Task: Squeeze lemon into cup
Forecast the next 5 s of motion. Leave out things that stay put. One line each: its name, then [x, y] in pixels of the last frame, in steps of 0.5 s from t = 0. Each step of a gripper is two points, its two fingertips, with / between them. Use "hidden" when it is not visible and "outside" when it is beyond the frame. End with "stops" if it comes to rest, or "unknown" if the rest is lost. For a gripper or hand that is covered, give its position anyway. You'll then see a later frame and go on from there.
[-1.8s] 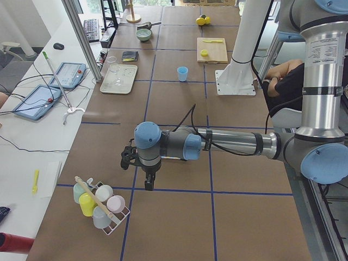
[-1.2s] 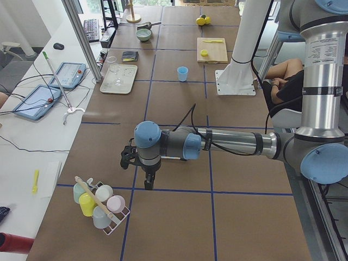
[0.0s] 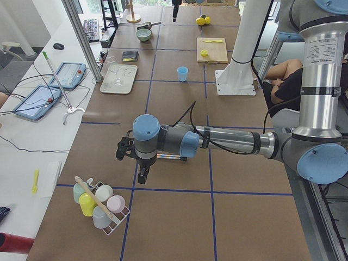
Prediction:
robot's right gripper: [176, 24]/[177, 20] [187, 40]/[189, 35] [198, 50]/[199, 44] [202, 54]/[202, 48] [204, 57]/[204, 50] [204, 57]/[204, 51] [204, 57]/[204, 51] [204, 57]/[204, 52] [204, 56]/[204, 52] [204, 55]/[204, 52] [205, 51]/[205, 50]

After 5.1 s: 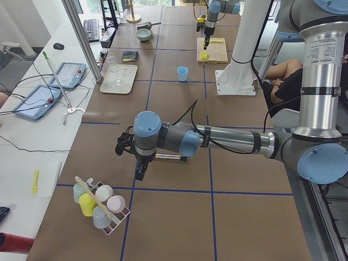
lemon slice: [205, 48] [197, 52] [189, 56] [182, 60] [181, 64] [181, 67] hidden hidden hidden hidden hidden
robot's left gripper: [141, 177]/[148, 159] [141, 177]/[148, 159] [141, 178]/[148, 159] [142, 179]/[148, 160] [142, 181]/[148, 162] [142, 182]/[148, 163] [143, 182]/[149, 163] [142, 182]/[148, 163] [142, 171]/[148, 154] [152, 153]/[155, 137] [156, 147]/[157, 133]
robot's right gripper: [205, 50]/[205, 49] [204, 46]/[204, 45] [196, 49]/[197, 48] [183, 61]/[183, 60] [177, 70]/[178, 68] [180, 70]/[180, 68] [183, 71]/[184, 68] [183, 72]/[185, 66] [180, 56]/[182, 48] [173, 36]/[173, 29] [171, 23]/[171, 18]

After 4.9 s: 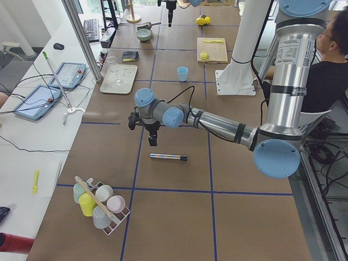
steel muddler with black tip: [168, 157] [168, 157] [168, 157] [168, 157] [168, 156] [167, 155] [163, 131] [158, 100] [153, 70] [158, 59] [165, 54]
robot's left gripper: [155, 146]/[157, 132] [156, 156]/[158, 142] [159, 164]/[162, 150] [162, 164]/[164, 150] [163, 163]/[165, 153] [163, 158]/[164, 154] [160, 135]/[161, 131] [153, 98]/[155, 95] [146, 69]/[149, 66] [149, 51]/[152, 48] [160, 51]/[163, 48]
robot's right gripper: [171, 25]/[171, 20] [171, 15]/[171, 11] [171, 13]/[171, 9] [171, 12]/[171, 8] [171, 12]/[171, 8] [171, 12]/[171, 8] [171, 11]/[171, 7] [172, 9]/[173, 6] [174, 7]/[174, 3] [176, 2]/outside [176, 1]/outside

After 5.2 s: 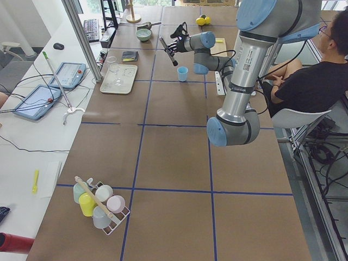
steel muddler with black tip: [169, 52] [174, 54] [176, 56] [177, 58] [178, 61] [175, 61] [170, 60] [169, 75] [171, 97] [171, 119] [171, 135]
robot's left gripper: [166, 51]/[169, 48] [172, 53]/[174, 50] [172, 57]/[174, 54] [174, 62]/[175, 59] [174, 64]/[176, 61] [173, 54]/[175, 51] [165, 54]/[167, 51] [164, 71]/[166, 68] [166, 99]/[167, 95] [167, 125]/[167, 121] [166, 144]/[167, 141]

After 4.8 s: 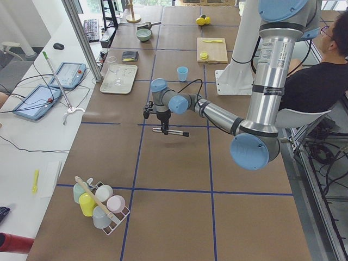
steel muddler with black tip: [171, 132] [170, 139] [170, 145] [170, 150] stops
robot's left gripper: [166, 138]/[167, 134] [166, 149]/[166, 145] [164, 152]/[165, 144] [157, 142]/[157, 131] [137, 141]/[142, 128] [131, 161]/[139, 146] [134, 178]/[141, 160] [137, 183]/[143, 165] stops

